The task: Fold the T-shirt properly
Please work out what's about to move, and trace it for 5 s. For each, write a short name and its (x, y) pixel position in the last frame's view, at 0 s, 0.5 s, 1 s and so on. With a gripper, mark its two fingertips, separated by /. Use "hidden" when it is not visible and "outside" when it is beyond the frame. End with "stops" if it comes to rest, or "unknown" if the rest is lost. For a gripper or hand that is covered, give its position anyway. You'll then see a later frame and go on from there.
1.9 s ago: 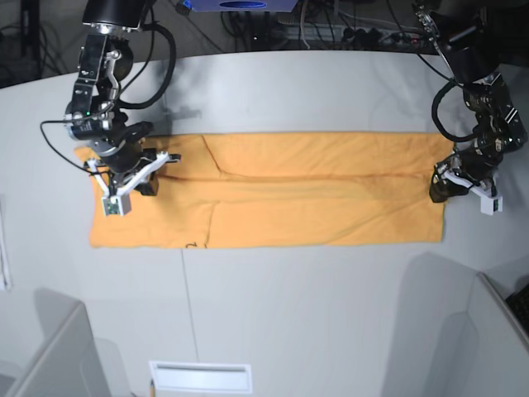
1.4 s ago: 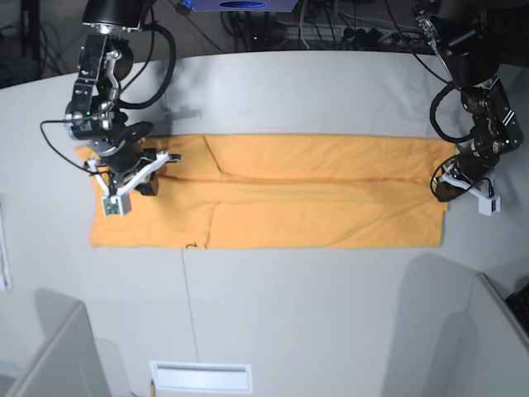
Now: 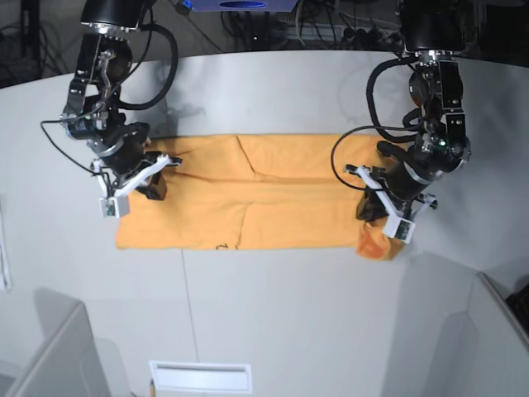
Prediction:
orange T-shirt: (258, 192) (249, 192) (243, 192) stops
robot's left gripper: (360, 217)/(357, 216) (289, 205)/(287, 204) (268, 201)/(266, 200) (266, 209)/(264, 208) (267, 208)/(262, 206) (245, 211)/(208, 186) (342, 208)/(342, 208) (369, 215)/(369, 215) (438, 165)/(438, 165) (431, 167)/(431, 167) (390, 174)/(390, 174)
robot's right gripper: (158, 203)/(158, 203) (158, 203)/(158, 202) (158, 199)/(158, 199) (158, 200)/(158, 200) (158, 200)/(158, 200) (158, 200)/(158, 200) (152, 209)/(152, 209) (108, 212)/(86, 199) (121, 214)/(108, 197) (159, 205)/(144, 192) (151, 196)/(150, 195)

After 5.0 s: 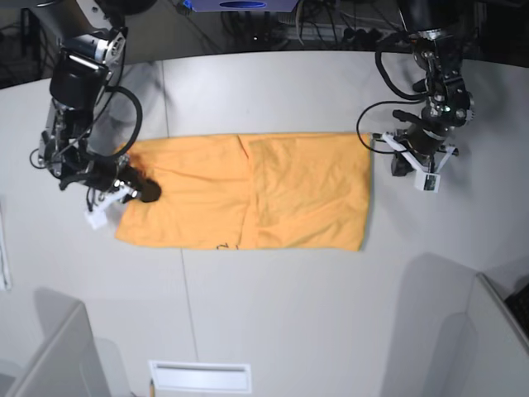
orange T-shirt: (243, 191) (232, 198) (236, 208) (253, 210) (264, 210) stops
robot's left gripper: (390, 174)/(390, 174) (344, 188)/(344, 188) (316, 187)/(316, 187) (319, 195)/(318, 195) (319, 194)/(319, 194) (319, 191)/(319, 191) (351, 190)/(351, 190) (402, 191)/(402, 191) (404, 193)/(404, 193) (449, 191)/(449, 191) (457, 183)/(457, 183)
robot's right gripper: (151, 196)/(150, 195) (134, 205)/(133, 204) (155, 243)/(153, 243) (210, 254)/(208, 254) (264, 250)/(262, 250) (267, 232)/(265, 231) (270, 227)/(253, 224) (298, 215)/(279, 214) (344, 192)/(325, 196) (262, 241)/(262, 241) (214, 232)/(214, 232)

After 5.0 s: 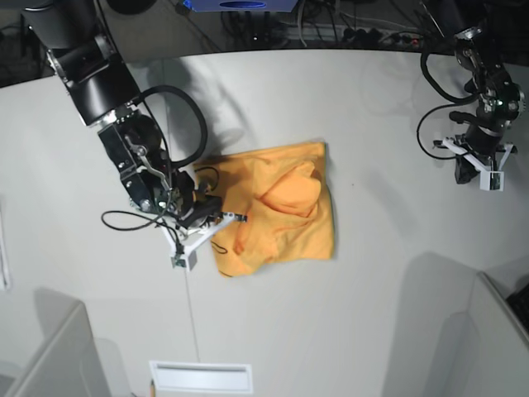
robot's left gripper: (457, 183)/(457, 183) (456, 183)/(456, 183) (458, 183)/(457, 183) (457, 183)/(457, 183) (458, 183)/(458, 183) (457, 183)/(456, 183) (457, 182)/(456, 182) (456, 182)/(456, 182) (449, 179)/(449, 179) (427, 181)/(427, 181) (401, 197)/(394, 198)
robot's right gripper: (214, 232)/(214, 232) (262, 222)/(262, 222) (287, 236)/(287, 236) (316, 299)/(316, 299) (287, 259)/(287, 259) (302, 255)/(302, 255) (324, 255)/(324, 255) (296, 194)/(296, 194) (316, 161)/(316, 161) (313, 181)/(313, 181) (236, 181)/(236, 181)

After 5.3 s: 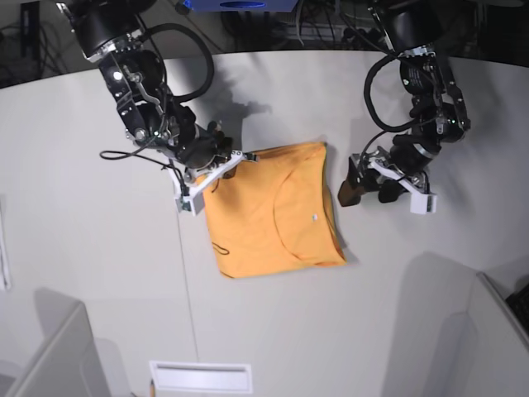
orange T-shirt: (269, 211) (269, 211) (270, 209) (274, 202) (275, 194) (253, 174) (235, 155) (224, 150) (222, 154) (223, 156) (229, 164)
robot's left gripper: (379, 202)/(344, 203) (347, 213)/(315, 219) (315, 211)/(290, 217) (318, 207)/(315, 208) (296, 203)/(293, 200) (275, 200)/(275, 195) (229, 189)/(231, 184) (222, 182)/(224, 177) (219, 188)/(221, 183) (220, 192)/(221, 187) (209, 223)/(221, 188)
robot's right gripper: (229, 179)/(229, 179) (223, 179)/(223, 179) (173, 187)/(173, 187) (131, 181)/(131, 181) (110, 170)/(110, 170) (86, 147)/(86, 147) (89, 114)/(89, 114) (95, 112)/(95, 112) (98, 112)/(98, 112) stops

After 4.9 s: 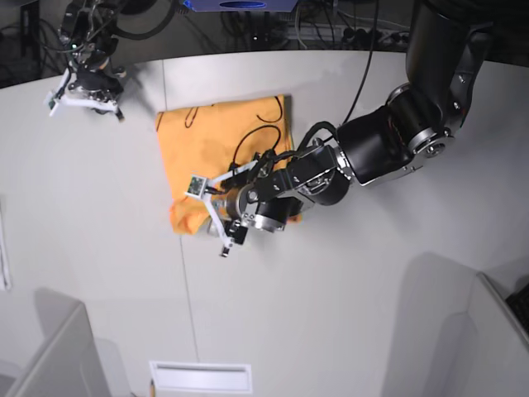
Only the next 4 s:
robot's left gripper: (218, 215)/(226, 189) (191, 295)/(191, 247) (283, 256)/(283, 256) (335, 121)/(335, 121) outside outside outside outside unknown
robot's right gripper: (98, 114)/(98, 114) (97, 118)/(97, 118) (70, 129)/(70, 129) (78, 98)/(78, 98) (109, 3)/(109, 3) outside (157, 7)/(157, 7) (144, 17)/(144, 17) unknown

